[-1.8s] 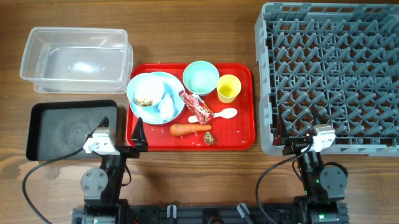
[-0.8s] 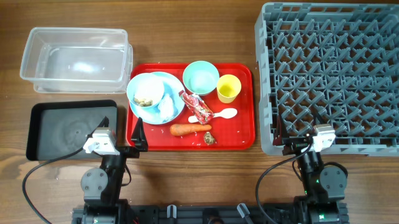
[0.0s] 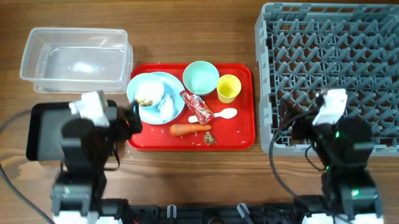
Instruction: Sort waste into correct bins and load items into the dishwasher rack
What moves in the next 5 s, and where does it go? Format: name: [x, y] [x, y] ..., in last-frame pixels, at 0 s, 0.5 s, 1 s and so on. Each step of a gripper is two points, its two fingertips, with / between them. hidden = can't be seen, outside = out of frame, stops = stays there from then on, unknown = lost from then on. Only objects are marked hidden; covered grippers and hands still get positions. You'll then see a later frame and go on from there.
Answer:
red snack wrapper: [196, 107] [196, 107] [196, 107] [196, 107] [167, 83] [133, 65] [101, 71] stops
robot's left gripper: [103, 109]/[135, 103] [111, 108]/[143, 99] [161, 103]/[189, 97] [190, 117]/[209, 110] [197, 110]/[197, 110] [114, 59]/[114, 59] [89, 61]/[102, 52] [161, 107]/[177, 105] [169, 109]/[170, 109] [158, 82]/[158, 82] [87, 54]/[96, 48]

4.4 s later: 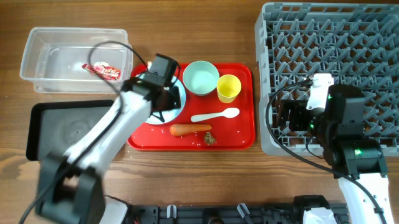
yellow cup: [228, 88] [228, 88] [228, 88] [228, 88] [229, 90] [223, 81] [224, 79] [231, 83] [232, 81] stops
robot's left gripper: [167, 100]/[167, 100] [92, 50]/[94, 49] [128, 45]/[143, 41] [217, 83]/[231, 84] [217, 90]/[223, 90] [215, 87]/[215, 87] [208, 80]/[208, 80] [224, 87]/[224, 87] stops
robot's right gripper: [276, 102]/[309, 102] [276, 103]/[309, 102] [276, 102]/[309, 102] [287, 108]/[321, 114] [288, 109]/[322, 115] [289, 103]/[323, 110] [237, 102]/[250, 89] [236, 97]/[243, 80] [233, 97]/[239, 82] [234, 95]/[239, 83] [233, 92]/[240, 78]

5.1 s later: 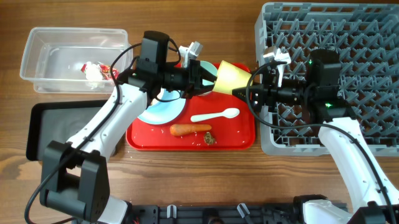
yellow cup: [232, 78] [234, 73] [283, 68] [366, 80] [375, 103] [372, 113] hidden [372, 114] stops
mint green bowl: [201, 78] [201, 78] [201, 78] [201, 78] [201, 78] [201, 78] [201, 78] [201, 78] [209, 74] [220, 69] hidden
robot's left gripper: [224, 85]/[224, 85] [211, 90]/[219, 83] [156, 95]/[171, 87] [127, 95]/[145, 86] [127, 95]/[144, 86] [127, 95]/[145, 86] [125, 101]/[145, 91] [120, 105]/[142, 94] stops
robot's right gripper: [234, 91]/[239, 79] [236, 85]/[245, 76] [271, 80]/[290, 80] [367, 82]/[390, 96] [374, 99]/[392, 116] [356, 91]/[379, 114] [277, 56]/[303, 56] [214, 74]/[234, 73] [222, 81]/[225, 82] [241, 69]/[241, 69] [361, 29]/[362, 29]

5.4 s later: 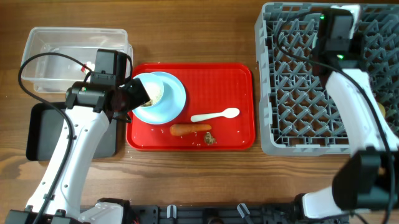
mint green bowl: hidden hidden [357, 41] [349, 46] [343, 49] [343, 48] [341, 47] [335, 48] [337, 52] hidden [372, 63]
robot's right gripper: [352, 43]/[353, 43] [338, 47]/[338, 47] [357, 43]/[357, 43] [356, 51]/[357, 51] [345, 59]/[351, 59] [324, 69]/[339, 68] [325, 52]/[346, 56] [360, 46]/[380, 55] [353, 61]/[354, 61] outside [387, 54]/[387, 54]

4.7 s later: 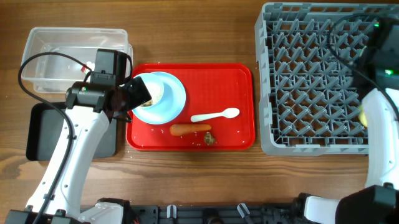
mint green bowl: hidden [372, 63] [343, 67] hidden hidden hidden hidden hidden hidden hidden hidden
light blue bowl: [145, 90] [145, 90] [145, 90] [145, 90] [145, 90] [145, 90] [145, 90] [145, 90] [144, 92] [142, 99] [115, 106]
rice and food scraps: [146, 96] [146, 96] [146, 96] [146, 96] [146, 96] [146, 96] hidden [146, 96] [145, 98] [143, 105] [116, 111]
robot's left gripper: [118, 105]/[143, 92] [118, 105]/[143, 92] [118, 105]/[143, 92] [118, 105]/[143, 92] [133, 88]/[159, 78] [152, 92]/[168, 88] [161, 95]/[172, 93] [161, 87]/[173, 85] [166, 92]/[167, 92] [163, 94]/[163, 94] [132, 95]/[132, 95]
robot's right gripper: outside [379, 59]/[379, 59] [337, 59]/[350, 56] [309, 61]/[335, 56] [262, 71]/[286, 65] [260, 72]/[283, 66] stops

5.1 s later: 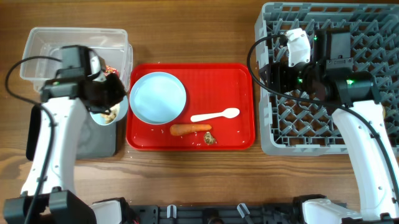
light blue bowl: [108, 108] [94, 115] [99, 114] [98, 113] [97, 113] [94, 107] [118, 101] [174, 85] [208, 97] stops
rice and food scraps: [109, 112] [89, 124] [93, 129] [95, 131] [97, 133] [97, 131] [97, 130] [97, 128] stops
robot's left gripper: [122, 94]/[122, 94] [95, 103]/[95, 103] [94, 102]/[94, 102] [94, 102]/[94, 102] [92, 103]/[92, 103] [88, 98]/[88, 98] [109, 94]/[109, 94] [186, 85]/[186, 85] [218, 96]/[221, 97] [184, 93]/[206, 97] [123, 109]/[150, 101]
robot's right gripper: [260, 73]/[282, 67] [260, 73]/[282, 67] [260, 74]/[282, 68] [261, 75]/[283, 70] [265, 78]/[289, 72] [266, 79]/[289, 74] [266, 79]/[289, 74] [268, 80]/[292, 76] [271, 85]/[295, 82] [261, 72]/[285, 70] [222, 87]/[239, 85]

